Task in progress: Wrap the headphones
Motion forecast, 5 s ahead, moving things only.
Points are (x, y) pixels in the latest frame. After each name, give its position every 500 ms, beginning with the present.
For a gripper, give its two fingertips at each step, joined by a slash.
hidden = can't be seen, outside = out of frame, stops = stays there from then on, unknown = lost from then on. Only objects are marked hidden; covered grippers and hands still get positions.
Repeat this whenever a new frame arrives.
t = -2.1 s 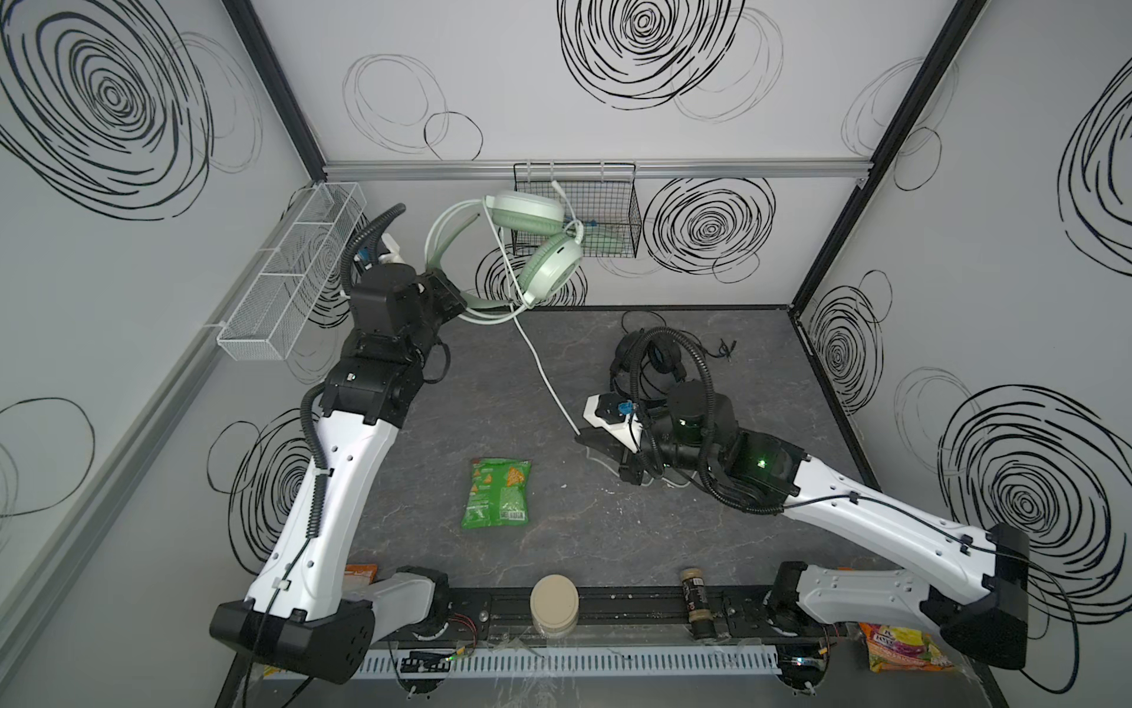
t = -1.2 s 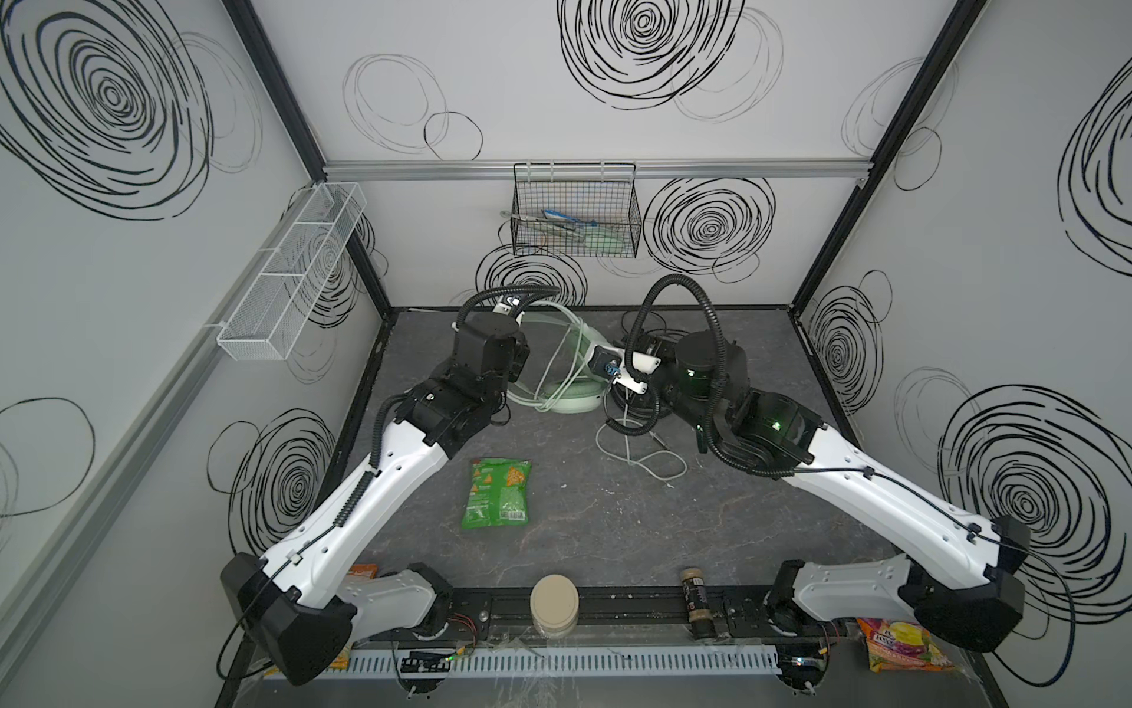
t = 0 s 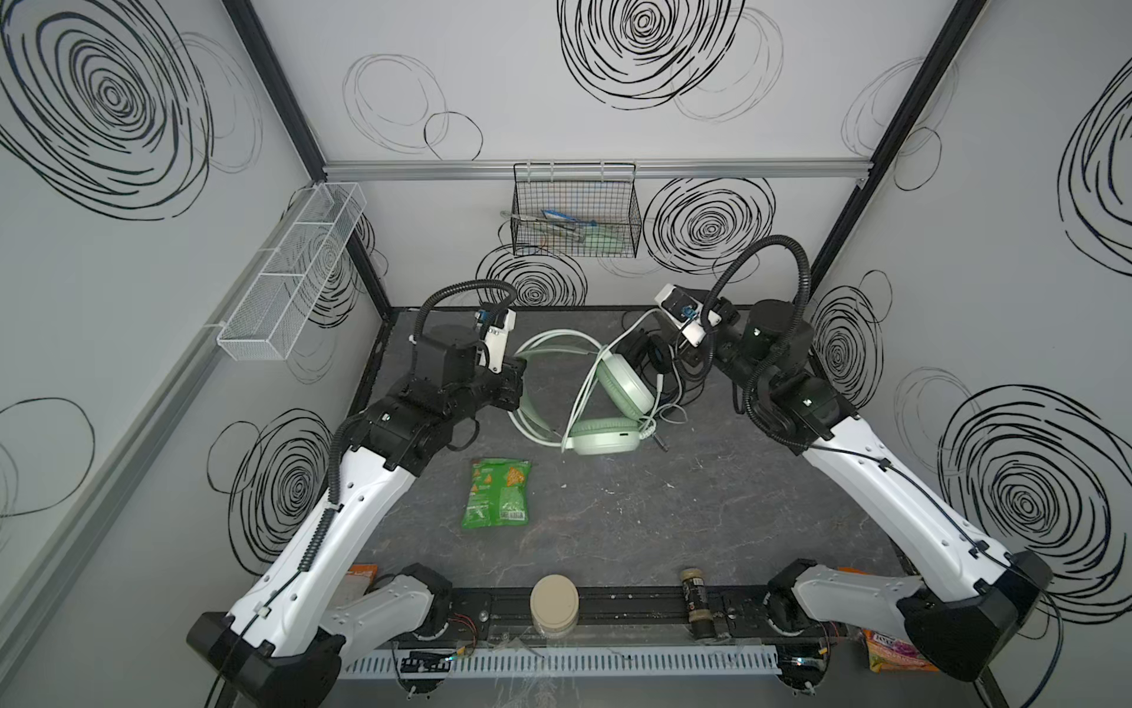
mint green headphones: (587, 393) (596, 368) (590, 334) (577, 287) (561, 257) (575, 281) (596, 348) (592, 364) (593, 362) (598, 398) (612, 414)
robot's left gripper: (524, 363)/(526, 363) (527, 335)/(530, 335) (521, 303)/(523, 303) (511, 269)/(513, 269) (487, 267)/(489, 266) (499, 278)/(502, 277) (527, 313)/(530, 314) (532, 327)/(534, 329) (536, 321)/(539, 322) (541, 345)/(544, 347) (557, 363)/(559, 364)
robot's right gripper: (656, 311)/(675, 288) (656, 313)/(674, 298) (639, 337)/(650, 327) (615, 369)/(622, 361) (597, 400)/(598, 399) (607, 431)/(607, 429) (619, 405)/(619, 403) (634, 381)/(635, 380) (648, 353)/(650, 351) (648, 348)/(651, 344) (661, 320)/(665, 315)

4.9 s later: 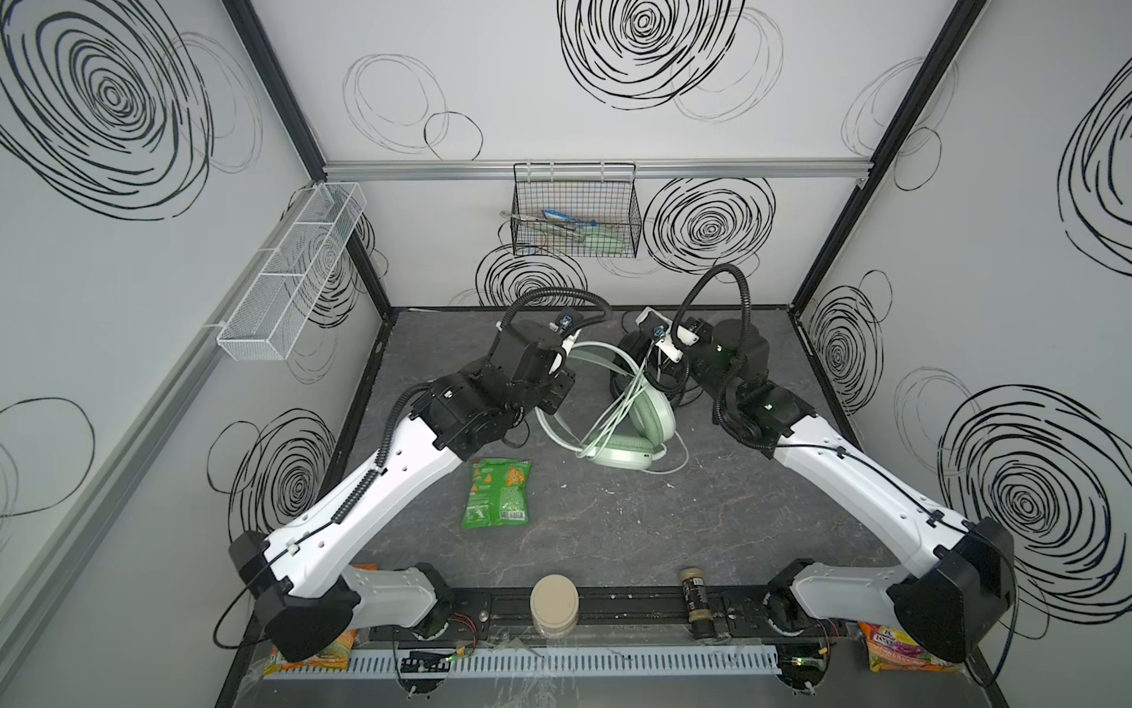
mint green headphones: (610, 411) (621, 437) (624, 381) (617, 335) (607, 314) (597, 301) (573, 299) (544, 302) (551, 337) (572, 383) (594, 425)
robot's left gripper: (556, 360)/(559, 362) (570, 372)/(572, 374) (560, 309)/(562, 311) (551, 284)/(553, 285) (543, 272)/(545, 272) (538, 266)/(540, 267) (485, 254)/(486, 252) (464, 303)/(467, 302) (492, 319)/(495, 319) (502, 361)/(505, 362) (551, 401)/(553, 403)
robot's right gripper: (661, 321)/(664, 317) (672, 313)/(677, 308) (664, 318)/(669, 314) (647, 332)/(648, 331) (636, 354)/(640, 350) (631, 355)/(632, 354) (613, 385)/(613, 384) (594, 436)/(594, 434) (597, 398)/(598, 396) (609, 374)/(609, 373) (629, 383)/(629, 381)

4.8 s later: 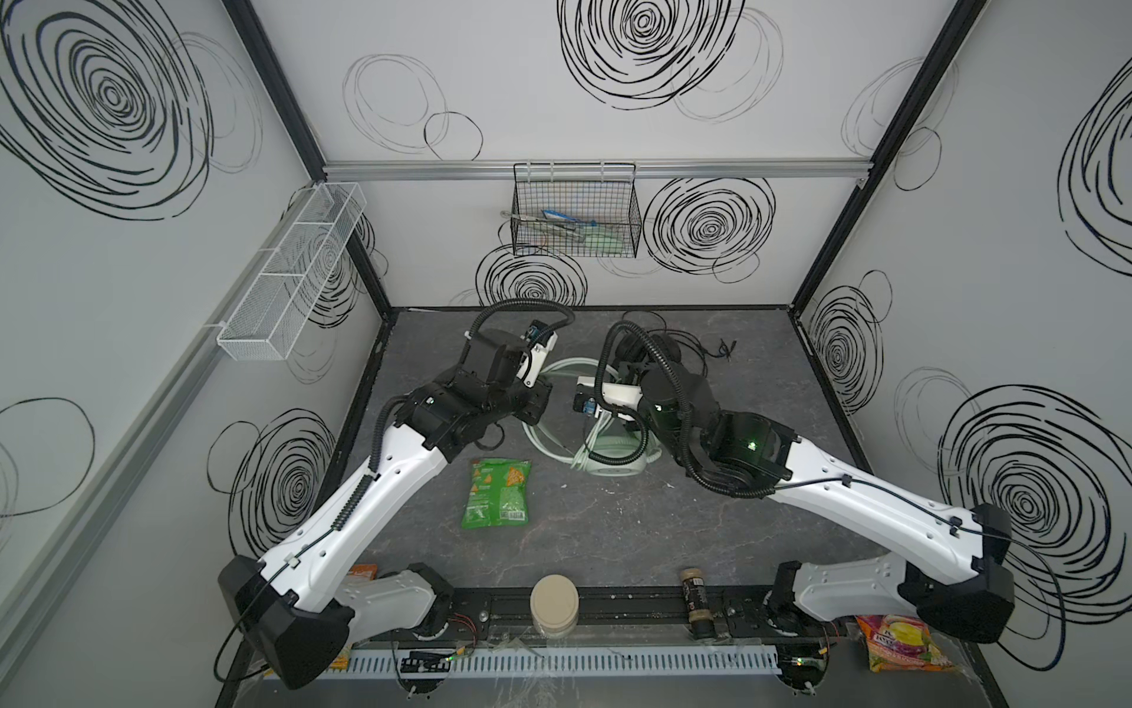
mint green headphones: (596, 419) (593, 443) (604, 492) (618, 463) (628, 427) (630, 415) (641, 399) (644, 373) (631, 333) (614, 319) (598, 308)
robot's left gripper: (544, 383)/(547, 385) (538, 392)/(540, 394) (569, 428)/(570, 430) (581, 397)/(582, 399) (576, 363)/(578, 365) (573, 360)/(575, 361) (588, 356)/(589, 357) (591, 333)/(593, 334) (572, 310)/(574, 310) (538, 311)/(540, 310) (528, 320)/(530, 319)
robot's right gripper: (625, 365)/(626, 364) (642, 375)/(642, 373) (668, 340)/(673, 334) (693, 328)/(697, 325) (673, 342)/(675, 340) (702, 325)/(703, 324) (681, 328)/(682, 327) (660, 329)/(661, 329) (639, 340)/(639, 339) (624, 345)/(625, 344) (619, 357)/(619, 356)

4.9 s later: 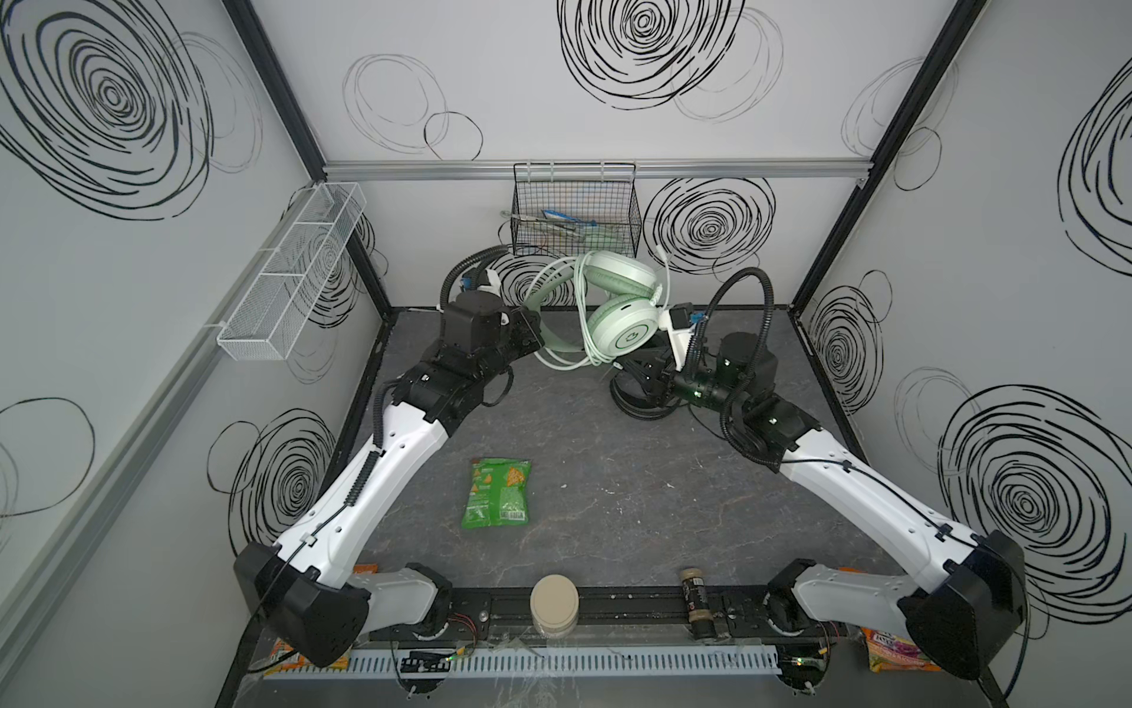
mint green headphones: (600, 308) (593, 307) (593, 307) (596, 307) (605, 303) (598, 322) (596, 337) (596, 350) (604, 356) stops
robot's left gripper: (533, 316)/(535, 315) (536, 330)/(537, 328) (541, 334)/(542, 332) (544, 334)/(545, 332) (559, 329)/(560, 328) (551, 339)/(553, 337) (548, 344)/(549, 343) (556, 337)/(557, 337) (552, 327)/(553, 327) (560, 322)/(561, 322) (563, 321)/(564, 321)
robot's right gripper: (618, 358)/(619, 358) (616, 354)/(616, 353) (605, 358)/(605, 357) (609, 355)/(609, 355) (620, 348)/(621, 348) (655, 349)/(655, 349) (680, 317)/(681, 317) (676, 335)/(677, 335) (662, 346)/(662, 345) (646, 313)/(646, 313) (634, 312)/(634, 312)

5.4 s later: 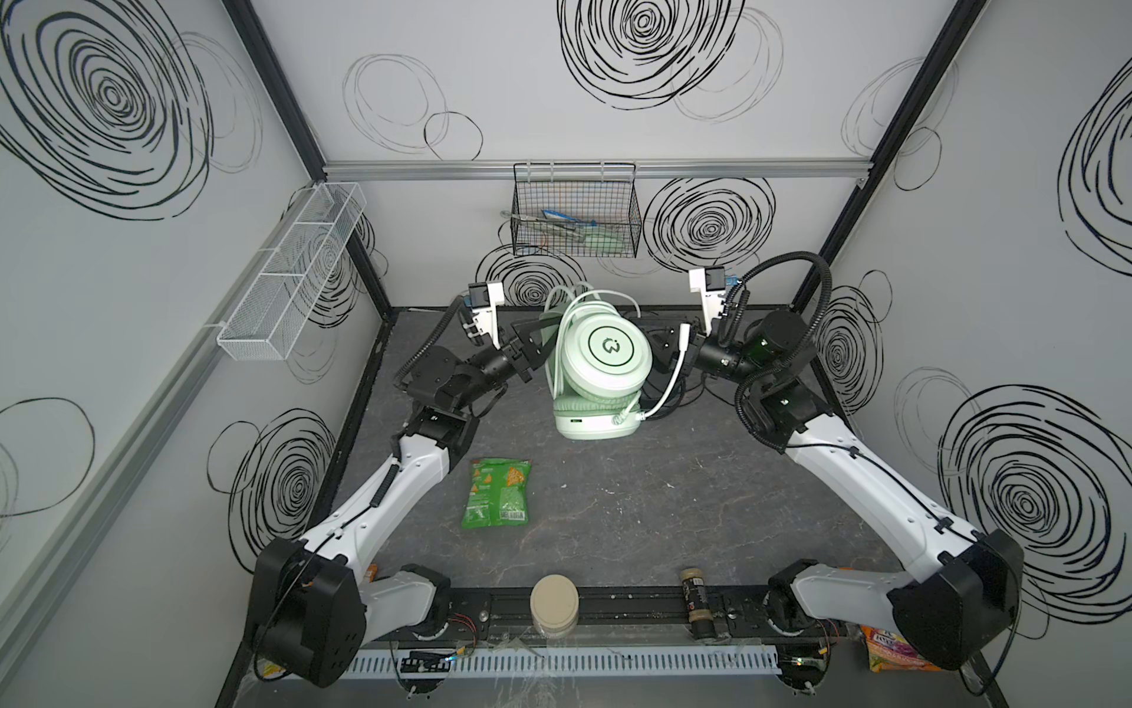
mint green headphones: (598, 363) (602, 352) (595, 305) (596, 298) (599, 304) (603, 310) (589, 330) (574, 351) (559, 361) (548, 347) (542, 338)
robot's left gripper: (566, 319)/(566, 320) (565, 316)/(566, 317) (535, 294)/(536, 293) (529, 300)/(531, 298) (527, 306)/(530, 306) (532, 309)/(534, 309) (495, 355)/(498, 354) (498, 378)/(500, 377) (506, 372)/(508, 371) (501, 361)/(503, 360) (497, 350)/(499, 349)
robot's right gripper: (630, 321)/(631, 321) (637, 324)/(637, 323) (630, 331)/(631, 331) (619, 345)/(619, 345) (619, 357)/(620, 357) (622, 358)/(623, 358) (591, 380)/(591, 381) (574, 399)/(574, 399) (575, 394)/(577, 396) (574, 386)/(584, 395) (584, 337)/(601, 338)

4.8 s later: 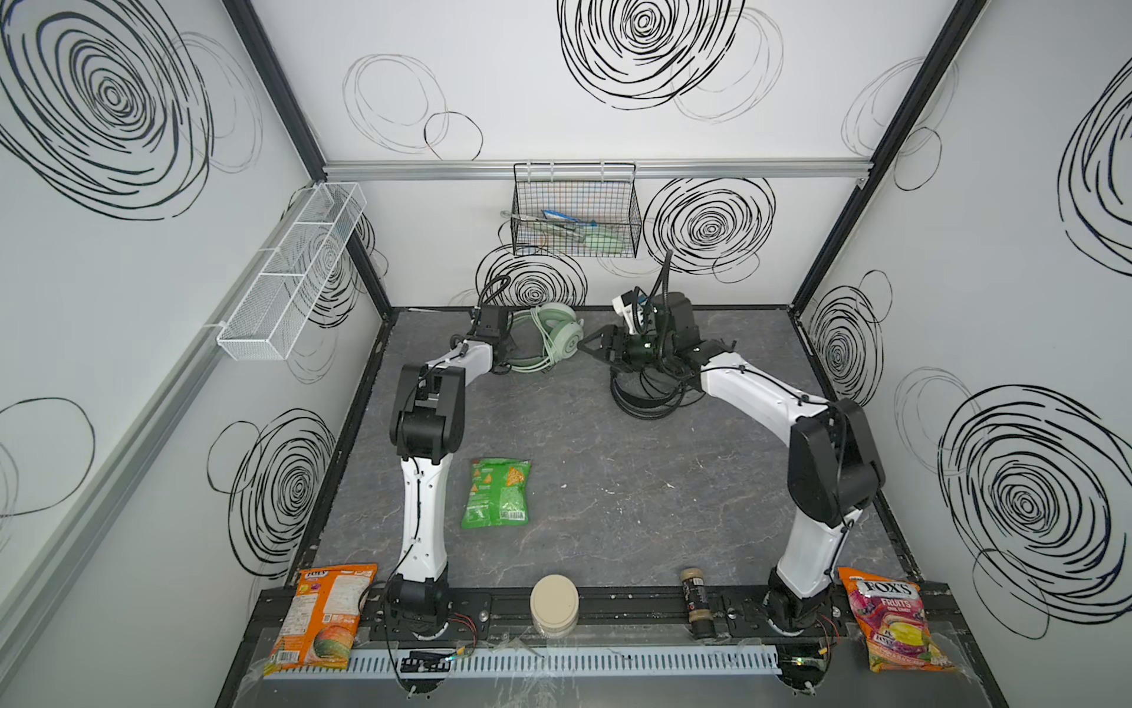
black headphones: (647, 372) (647, 372) (647, 372) (647, 372) (647, 372) (647, 372) (647, 372) (646, 372) (619, 372) (595, 370) (607, 370)
robot's left gripper: (499, 352)/(501, 351) (489, 350)/(501, 345) (466, 352)/(496, 336) (467, 352)/(503, 338) (588, 404)/(620, 411) (647, 381)/(673, 393) (641, 405)/(670, 424) (646, 408)/(666, 426) (659, 401)/(661, 402) (616, 356)/(616, 357) (616, 346)/(617, 346)
robot's right gripper: (578, 347)/(593, 353) (597, 328)/(618, 322) (617, 309)/(644, 303) (665, 349)/(694, 351) (703, 350)/(730, 360) (711, 368)/(739, 379) (716, 369)/(745, 379) (718, 369)/(748, 379) (717, 369)/(746, 379) (683, 350)/(711, 351) (692, 358)/(727, 334)

